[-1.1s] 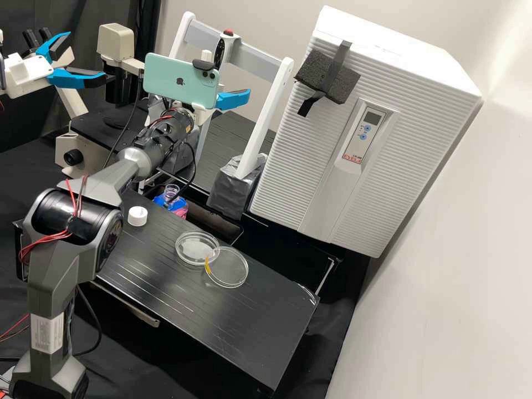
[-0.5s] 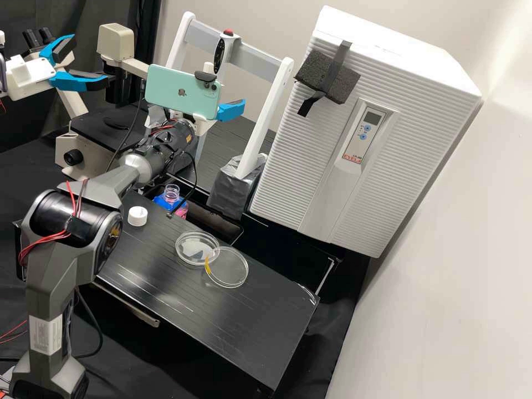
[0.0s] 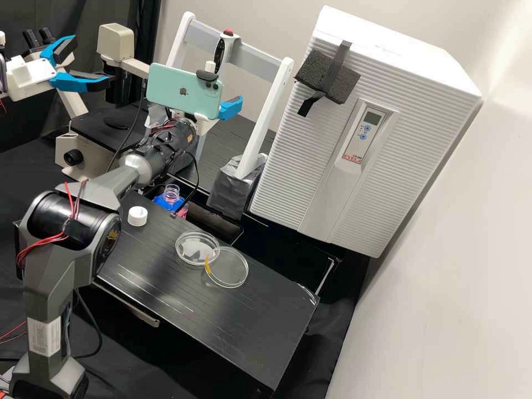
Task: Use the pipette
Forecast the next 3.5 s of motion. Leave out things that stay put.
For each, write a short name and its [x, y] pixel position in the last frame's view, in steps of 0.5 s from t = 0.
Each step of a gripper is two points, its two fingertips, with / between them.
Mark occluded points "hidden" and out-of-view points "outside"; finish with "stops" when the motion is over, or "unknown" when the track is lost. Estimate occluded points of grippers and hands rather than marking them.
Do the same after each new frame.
white pipette with red plunger: [211, 91] [211, 91] [211, 91] [211, 90] [212, 81] [211, 70] [199, 98] [195, 107]
robot's left gripper: [94, 81]/[66, 43] [94, 81]/[66, 43] [93, 80]/[65, 43] [92, 79]/[63, 42] [92, 79]/[63, 42] [92, 78]/[64, 43] [106, 109]/[84, 73] [108, 140]/[90, 103]
robot's right gripper: [230, 95]/[218, 90] [230, 92]/[218, 88] [227, 91]/[215, 87] [227, 91]/[215, 87] [228, 83]/[215, 79] [228, 66]/[215, 60] [211, 98]/[198, 93] [211, 105]/[199, 99]

